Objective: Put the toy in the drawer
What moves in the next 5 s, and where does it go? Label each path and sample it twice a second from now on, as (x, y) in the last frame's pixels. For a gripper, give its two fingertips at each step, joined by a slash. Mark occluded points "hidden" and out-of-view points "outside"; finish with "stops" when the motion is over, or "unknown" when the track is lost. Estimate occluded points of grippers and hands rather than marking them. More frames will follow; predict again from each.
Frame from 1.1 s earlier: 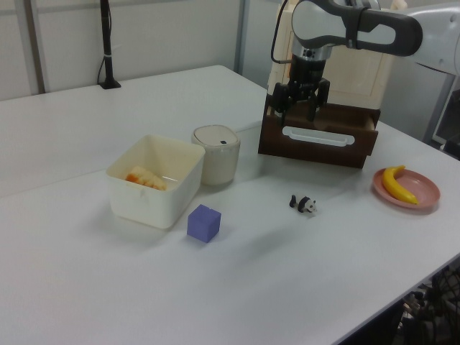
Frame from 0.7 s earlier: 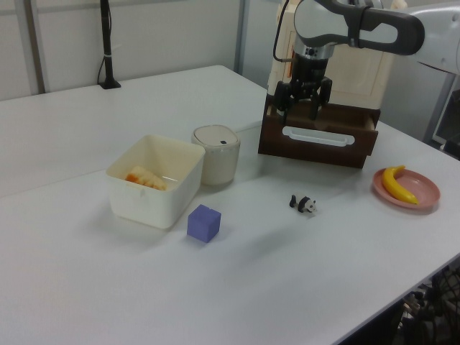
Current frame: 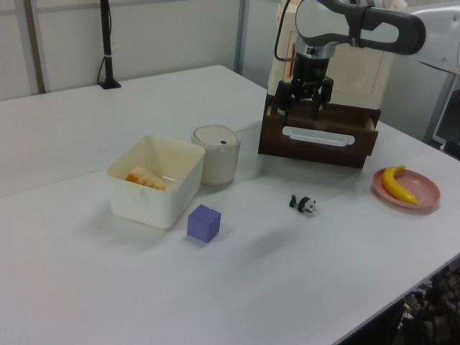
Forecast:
gripper: (312, 118)/(284, 122) (312, 118)/(284, 122) (309, 122)/(282, 126) (296, 127)/(270, 132) (291, 129)/(266, 134) (300, 160)/(280, 169) (315, 186)/(297, 197) (320, 196)/(305, 207) (311, 197)/(303, 203) (301, 162)/(301, 163) (308, 177)/(299, 183)

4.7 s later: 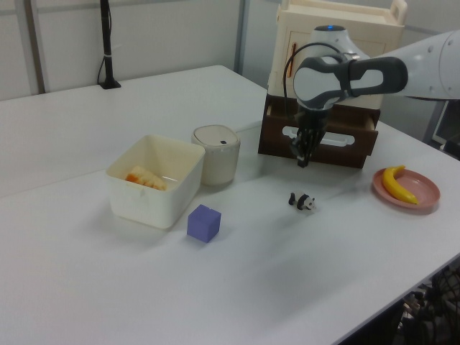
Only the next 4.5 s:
panda toy: (303, 202) (302, 202) (299, 201) (290, 162) (285, 124) (299, 108) (313, 117) (316, 123) stops
gripper: (303, 164)/(301, 165) (310, 184)/(295, 194) (307, 201)/(299, 207) (299, 171)/(292, 176) (285, 124)/(276, 126) (306, 103)/(296, 103) (317, 117)/(308, 118) (321, 124)/(310, 126) (323, 116)/(299, 118) (302, 118)/(277, 117)

